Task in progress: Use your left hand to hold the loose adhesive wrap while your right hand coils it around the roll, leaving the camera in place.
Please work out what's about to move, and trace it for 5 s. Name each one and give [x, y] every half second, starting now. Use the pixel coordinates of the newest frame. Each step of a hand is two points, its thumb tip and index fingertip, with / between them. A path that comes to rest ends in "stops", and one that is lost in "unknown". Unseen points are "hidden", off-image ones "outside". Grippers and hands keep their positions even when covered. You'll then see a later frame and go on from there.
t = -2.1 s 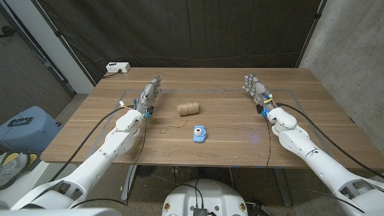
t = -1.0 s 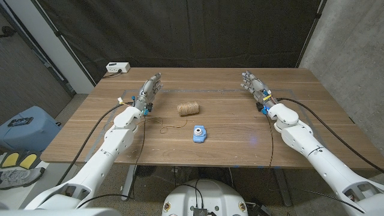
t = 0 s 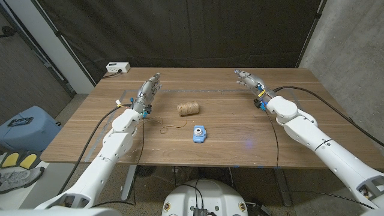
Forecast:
right robot hand: [238, 76]/[235, 71] [231, 75]/[229, 71] [222, 76]/[224, 72] [217, 79]/[220, 73] [214, 82]/[217, 73] [211, 86]/[214, 75] [208, 89]/[211, 77] [206, 91]/[207, 78] [203, 94]/[203, 80] [200, 97]/[198, 82] [197, 99]/[195, 85]

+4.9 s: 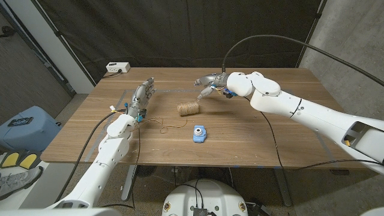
right robot hand: [197, 99]/[195, 84] [196, 101]/[193, 87] [194, 104]/[191, 90] [192, 106]/[189, 92] [192, 107]/[189, 94] [193, 107]/[190, 96] [194, 108]/[190, 98] [194, 110]/[190, 99] [193, 113]/[189, 100] stops

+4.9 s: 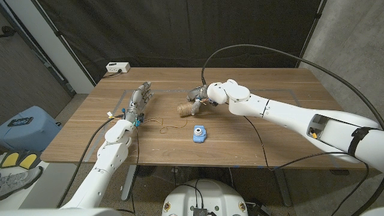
roll of brown twine: [188, 109] [188, 109] [189, 109] [189, 110] [189, 109] [190, 109] [190, 107] [191, 105] [190, 102] [190, 98] [190, 95]
left robot hand: [145, 88]/[150, 82] [145, 88]/[150, 82] [145, 89]/[151, 83] [146, 89]/[151, 83] [147, 89]/[152, 83] [147, 88]/[153, 82] [150, 87]/[155, 82] [151, 86]/[157, 81] [152, 84]/[158, 79] [153, 83]/[159, 78] [154, 82]/[161, 77]
right robot hand: [193, 115]/[188, 100] [193, 115]/[189, 100] [193, 115]/[189, 101] [194, 115]/[189, 101] [194, 115]/[190, 100] [195, 114]/[190, 99] [196, 113]/[191, 98] [196, 111]/[192, 96] [196, 109]/[192, 93] [196, 106]/[192, 89] [197, 103]/[192, 86]

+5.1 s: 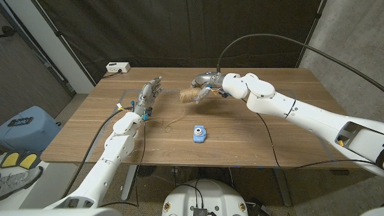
roll of brown twine: [190, 95] [192, 92] [194, 89] [196, 86] [198, 83] [199, 80] [201, 78] [202, 75] [203, 73] [204, 71] [204, 70]
left robot hand: [155, 82]/[161, 77] [156, 82]/[163, 76] [157, 82]/[163, 76] [159, 83]/[165, 78] [162, 84]/[167, 80] [167, 86]/[171, 82] [172, 87]/[176, 82] [178, 88]/[181, 83] [182, 88]/[186, 83] [186, 88]/[190, 83] [190, 88]/[194, 83]
right robot hand: [197, 102]/[193, 86] [198, 99]/[194, 83] [200, 97]/[197, 80] [202, 94]/[198, 77] [203, 92]/[200, 75] [204, 89]/[202, 72] [205, 87]/[204, 69] [207, 84]/[205, 67] [207, 82]/[206, 64] [208, 81]/[207, 63] [208, 79]/[208, 61]

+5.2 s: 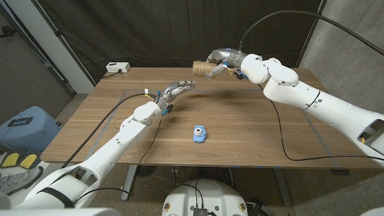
roll of brown twine: [205, 69] [204, 68] [205, 68] [206, 69] [207, 69] [208, 69] [210, 68] [212, 68] [213, 68] stops
left robot hand: [191, 88]/[196, 83] [195, 90]/[200, 86] [200, 92]/[205, 89] [204, 94]/[208, 91] [206, 94]/[210, 92] [209, 95]/[213, 93] [213, 96]/[216, 94] stops
right robot hand: [208, 79]/[208, 61] [207, 78]/[208, 61] [208, 78]/[209, 61] [208, 79]/[210, 61] [209, 79]/[210, 61] [210, 79]/[212, 61] [212, 79]/[213, 61] [213, 78]/[215, 61] [215, 77]/[217, 60] [216, 76]/[218, 60] [218, 76]/[220, 60]

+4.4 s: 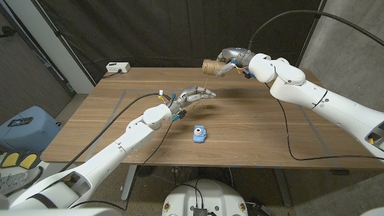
roll of brown twine: [214, 68] [216, 68] [218, 68] [219, 69] [221, 70] [223, 70] [223, 72] [225, 74] [226, 76] [227, 77] [228, 79]
left robot hand: [214, 97]/[216, 95] [214, 96]/[217, 94] [215, 95]/[218, 93] [216, 94]/[219, 92] [217, 92]/[220, 90] [218, 90]/[221, 88] [219, 88]/[222, 86] [220, 85]/[223, 83] [222, 83]/[225, 81] [224, 81]/[227, 79] [225, 79]/[228, 77]
right robot hand: [216, 76]/[218, 60] [218, 76]/[220, 60] [219, 76]/[221, 61] [221, 76]/[223, 61] [222, 77]/[225, 62] [224, 77]/[227, 63] [226, 78]/[228, 64] [227, 79]/[229, 66] [228, 81]/[230, 67] [229, 83]/[232, 69] [230, 85]/[233, 71]

